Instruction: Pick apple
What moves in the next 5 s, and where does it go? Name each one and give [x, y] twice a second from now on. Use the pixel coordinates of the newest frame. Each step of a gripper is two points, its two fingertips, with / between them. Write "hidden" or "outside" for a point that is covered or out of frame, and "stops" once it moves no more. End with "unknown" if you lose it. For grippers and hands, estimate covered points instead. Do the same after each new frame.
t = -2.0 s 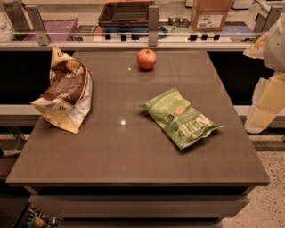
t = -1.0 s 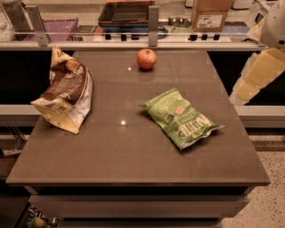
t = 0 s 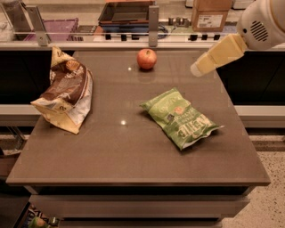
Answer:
robot gripper with yellow fingers: [195, 71]/[240, 23] [183, 65]/[228, 22] [175, 61]/[219, 22] [169, 57]/[211, 21] [163, 53]/[204, 20] [152, 51]/[190, 21] [141, 52]/[176, 24] [136, 55]/[168, 29] [133, 59]/[163, 36] [133, 61]/[163, 39] [134, 61]/[163, 40]

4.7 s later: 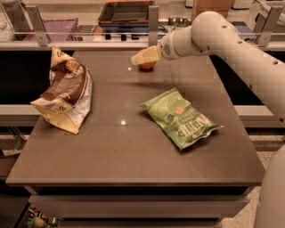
red apple: [147, 59] [147, 59] [147, 59] [147, 59] [144, 60] [141, 60] [140, 60] [140, 59] [139, 54] [138, 49] [136, 42]
robot gripper with yellow fingers: [134, 61]/[164, 40] [134, 60]/[163, 40] [131, 63]/[159, 42] [129, 64]/[153, 46] [130, 63]/[144, 51] [131, 61]/[136, 55] [131, 61]/[136, 55] [130, 60]/[135, 53] [130, 56]/[135, 49] [130, 52]/[134, 44] [128, 45]/[132, 37]

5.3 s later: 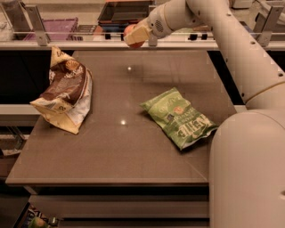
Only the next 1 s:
red apple: [134, 36] [134, 31] [135, 26]
robot gripper with yellow fingers: [126, 40]/[130, 32] [125, 35]/[130, 26] [125, 31]/[130, 22]

